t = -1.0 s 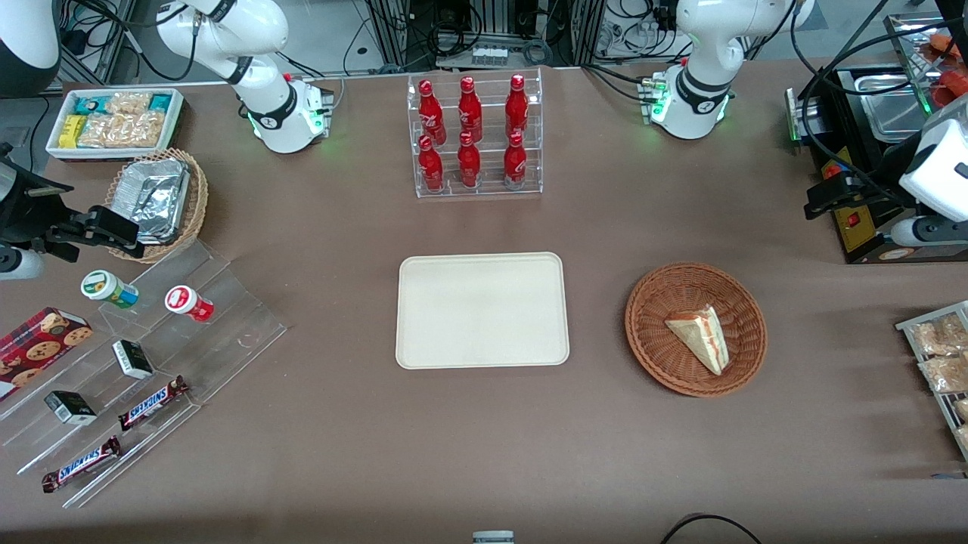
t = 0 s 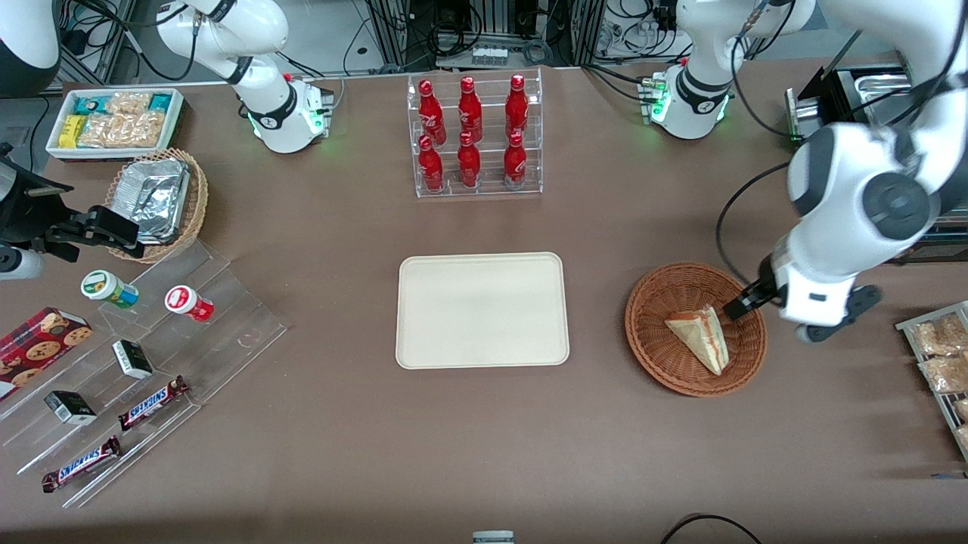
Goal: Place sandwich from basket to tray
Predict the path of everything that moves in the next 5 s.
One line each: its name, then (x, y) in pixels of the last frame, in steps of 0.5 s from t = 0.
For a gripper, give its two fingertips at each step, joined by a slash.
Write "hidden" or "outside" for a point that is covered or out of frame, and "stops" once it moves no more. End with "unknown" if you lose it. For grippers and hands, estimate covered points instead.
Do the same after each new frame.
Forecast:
triangular wrapped sandwich: (700, 335) (700, 335) (700, 335) (702, 333) (704, 329) (673, 308) (571, 289) (503, 289) (490, 295) stops
gripper: (736, 306)/(777, 280) (701, 334)/(732, 305) (694, 330)/(724, 303) (692, 331)/(715, 310) (700, 326)/(708, 318) (673, 288)/(679, 284) (559, 257)/(565, 255) (492, 268)/(498, 268) (484, 276)/(490, 276) (478, 282)/(497, 280) (495, 272)/(541, 262)

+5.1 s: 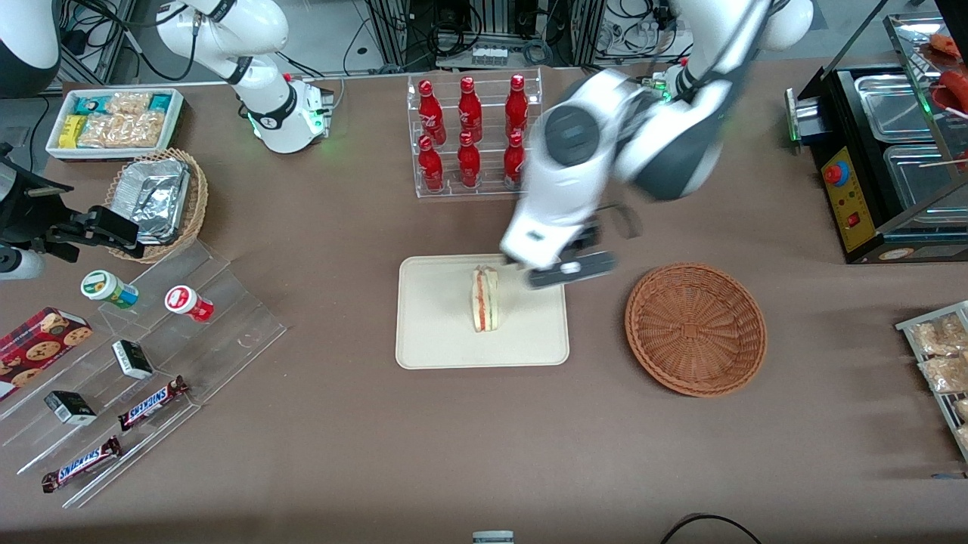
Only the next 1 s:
gripper: (524, 264)/(574, 253) (662, 235)/(720, 226) (789, 221)/(851, 218)

